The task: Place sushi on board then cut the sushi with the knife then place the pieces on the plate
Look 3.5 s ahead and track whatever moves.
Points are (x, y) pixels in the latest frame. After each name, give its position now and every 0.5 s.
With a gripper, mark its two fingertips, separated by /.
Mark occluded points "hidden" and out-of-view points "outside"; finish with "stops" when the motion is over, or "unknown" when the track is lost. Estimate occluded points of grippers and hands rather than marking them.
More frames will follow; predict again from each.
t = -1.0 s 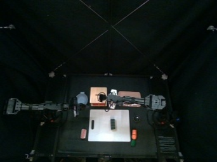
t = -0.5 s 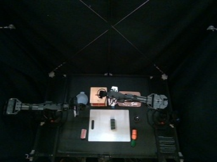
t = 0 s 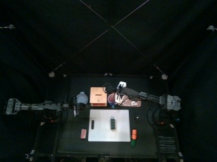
red plastic knife: (114, 97) (117, 97) (120, 99) (119, 109) (116, 113) (114, 114) (112, 115) (112, 116)
robot's left gripper: (88, 106)/(88, 106) (88, 105)/(88, 105) (88, 104)/(88, 104) (91, 107)/(91, 107) (95, 107)/(94, 115) (101, 109)/(101, 117) (104, 112)/(104, 120) (106, 112)/(105, 120)
robot's right gripper: (119, 93)/(120, 92) (125, 93)/(125, 93) (126, 102)/(126, 101) (126, 111)/(126, 110) (124, 114)/(124, 114) (121, 116)/(121, 115) (120, 116)/(120, 116) (119, 117)/(119, 116)

